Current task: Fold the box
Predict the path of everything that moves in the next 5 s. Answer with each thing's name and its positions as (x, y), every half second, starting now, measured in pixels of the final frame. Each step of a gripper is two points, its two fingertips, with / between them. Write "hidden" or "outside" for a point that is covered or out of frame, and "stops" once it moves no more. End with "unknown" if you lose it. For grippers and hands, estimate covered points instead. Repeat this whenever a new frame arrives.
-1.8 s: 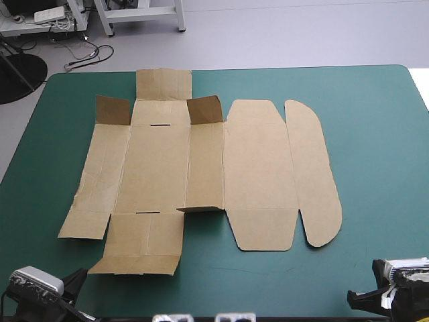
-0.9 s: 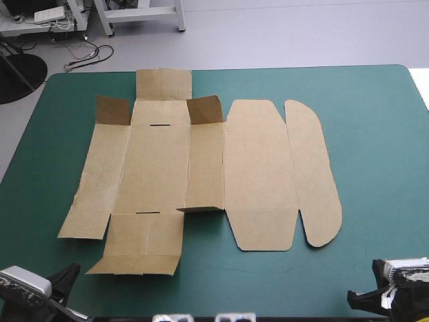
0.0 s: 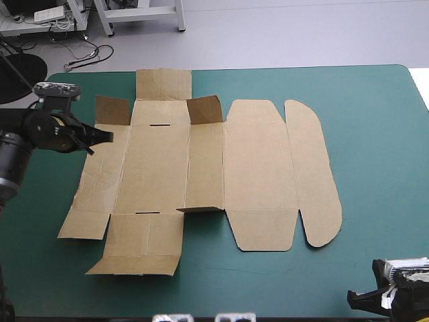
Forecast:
brown cardboard box: (202, 173) (202, 173) (202, 173) (202, 173) (203, 173) (205, 173) (208, 172) (208, 167) (234, 185) (241, 198) (242, 209)
left gripper: (107, 136)/(113, 138) (78, 149)/(74, 162) (69, 156)/(69, 172) (77, 170)/(81, 186) (91, 179)/(94, 190) (107, 182)/(111, 185) (112, 183)/(116, 183) (117, 160)/(122, 160) (148, 157)/(152, 158) (165, 156)/(168, 159) (177, 154)/(180, 159)
right gripper: (349, 298)/(375, 264) (349, 298)/(375, 264) (349, 298)/(375, 264) (349, 298)/(375, 264) (349, 297)/(375, 264) (349, 297)/(375, 264) (349, 296)/(375, 264) (349, 296)/(374, 264) (349, 296)/(374, 264) (354, 278)/(380, 246) (360, 255)/(386, 224)

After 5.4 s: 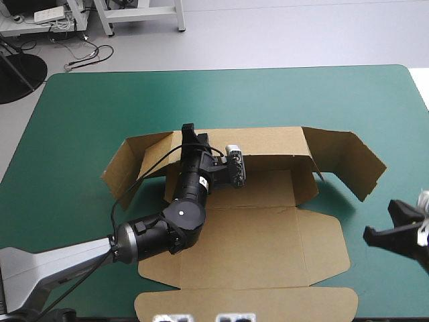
left gripper: (187, 153)/(190, 159) (186, 153)/(189, 159) (186, 153)/(189, 159) (185, 153)/(189, 159) (188, 154)/(191, 160) (190, 154)/(192, 160) (192, 154)/(195, 160) (192, 154)/(195, 160) (192, 154)/(195, 160) (202, 144)/(207, 153) (219, 141)/(230, 149)
right gripper: (365, 235)/(392, 205) (351, 193)/(372, 178) (338, 150)/(351, 151) (325, 121)/(333, 132) (317, 148)/(324, 150) (310, 176)/(315, 168) (305, 185)/(312, 172) (300, 187)/(315, 174) (293, 181)/(308, 170) (295, 171)/(308, 167) (299, 163)/(311, 164)

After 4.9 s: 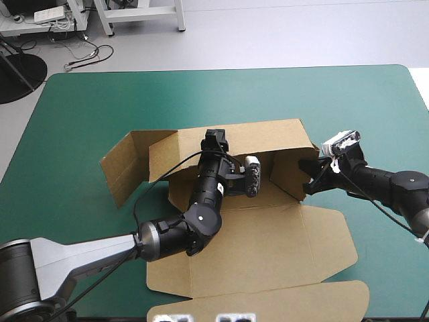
brown cardboard box: (241, 217) (256, 221) (257, 218) (254, 210) (250, 204) (250, 204) (250, 204) (241, 189) (229, 169) (218, 154) (213, 144)
left gripper: (211, 134)/(219, 146) (204, 133)/(237, 130) (120, 91)/(161, 90) (91, 113)/(95, 114) (85, 123)/(90, 124) (85, 123)/(89, 125) (85, 123)/(89, 125) (64, 116)/(68, 119) (35, 106)/(40, 111) (32, 99)/(36, 104) (58, 92)/(60, 96)
right gripper: (299, 164)/(310, 164) (301, 163)/(312, 164) (302, 157)/(314, 158) (294, 139)/(308, 141) (278, 112)/(291, 120) (290, 97)/(299, 104) (278, 114)/(288, 126) (281, 107)/(290, 118) (289, 88)/(297, 96) (301, 76)/(309, 82) (312, 69)/(322, 74)

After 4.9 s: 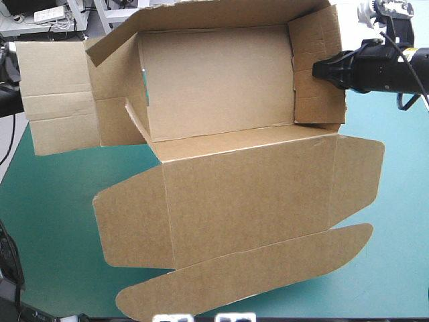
brown cardboard box: (211, 144) (228, 142) (242, 136) (242, 132) (234, 135) (230, 137) (218, 141) (213, 147) (217, 165) (222, 196) (227, 222)
left gripper: (52, 94)/(54, 98) (109, 76)/(109, 81) (145, 79)/(146, 83) (162, 83)/(162, 88) (162, 86)/(162, 91) (163, 91)/(163, 97) (155, 94)/(157, 95) (144, 97)/(147, 94) (147, 111)/(155, 106) (161, 134)/(178, 128) (174, 155)/(199, 147)
right gripper: (313, 69)/(322, 74) (308, 65)/(317, 70) (309, 58)/(318, 64) (302, 59)/(312, 64) (288, 62)/(298, 67) (280, 64)/(291, 69) (268, 70)/(279, 74) (256, 77)/(268, 81) (254, 94)/(268, 100) (257, 120)/(275, 131) (258, 143)/(280, 157)

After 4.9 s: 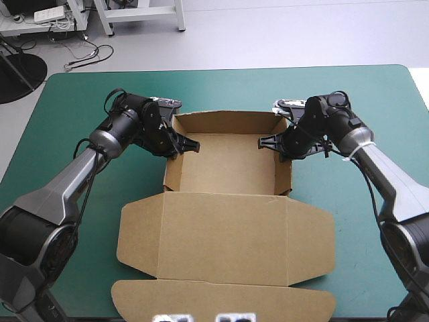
brown cardboard box: (227, 223) (229, 219) (231, 215) (231, 215) (231, 215) (252, 212) (315, 205) (369, 199) stops
left gripper: (174, 156)/(198, 147) (176, 154)/(201, 148) (175, 147)/(197, 143) (83, 78)/(108, 108) (55, 188)/(73, 232) (79, 245)/(94, 288) (84, 249)/(98, 291) (88, 252)/(101, 294) (85, 249)/(99, 291) (82, 247)/(97, 289) (86, 249)/(102, 290)
right gripper: (259, 143)/(281, 158) (255, 140)/(271, 154) (258, 132)/(276, 143) (276, 103)/(294, 115) (263, 125)/(279, 140) (285, 131)/(303, 146) (355, 126)/(370, 142) (414, 123)/(428, 139) (404, 123)/(425, 140) (393, 123)/(423, 140) (364, 222)/(392, 210)

